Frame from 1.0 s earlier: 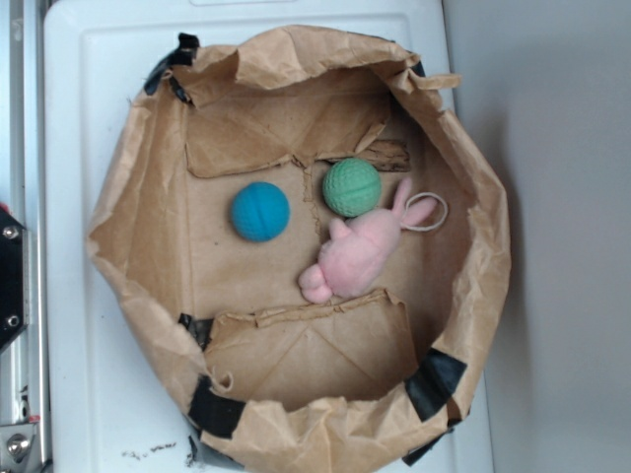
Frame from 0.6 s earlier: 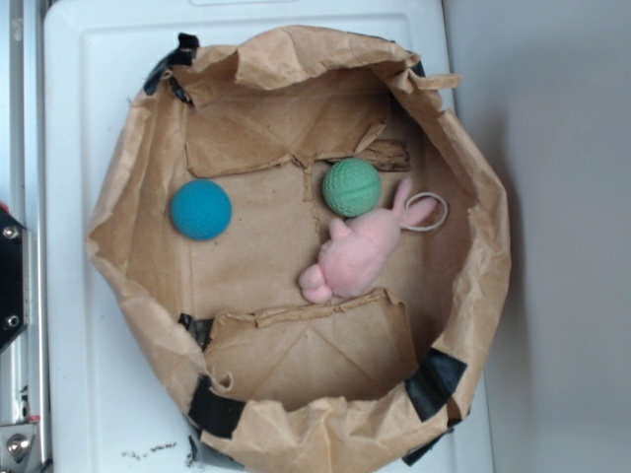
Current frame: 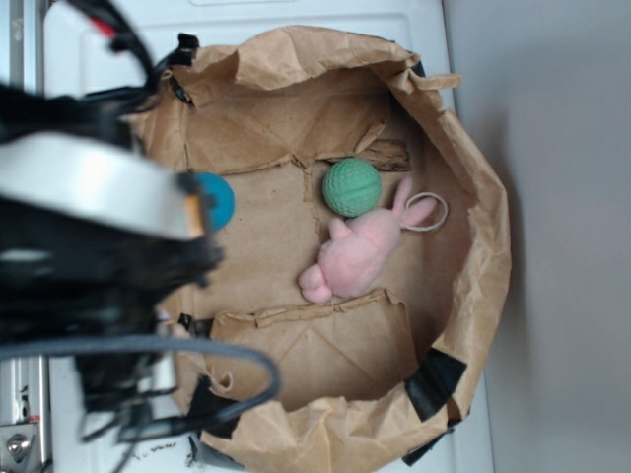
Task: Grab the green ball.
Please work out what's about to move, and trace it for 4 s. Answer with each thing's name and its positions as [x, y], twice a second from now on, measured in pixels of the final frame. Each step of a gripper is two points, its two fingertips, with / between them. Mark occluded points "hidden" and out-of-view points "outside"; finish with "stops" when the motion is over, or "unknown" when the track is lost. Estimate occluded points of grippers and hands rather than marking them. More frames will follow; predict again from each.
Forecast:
green ball: [352, 187] hidden hidden hidden hidden hidden [354, 189] [343, 197] [328, 192]
pink plush bunny: [361, 247] [361, 247] hidden [362, 247] [366, 245] [371, 244] [360, 247] [334, 252] [331, 254]
robot's right gripper: [104, 219]/[118, 364] [279, 201]/[330, 305] [281, 200]/[333, 302] [295, 185]/[354, 265] [302, 176]/[369, 236] [344, 182]/[412, 232] [352, 191]/[399, 226] [335, 196]/[369, 227] [321, 176]/[349, 204]

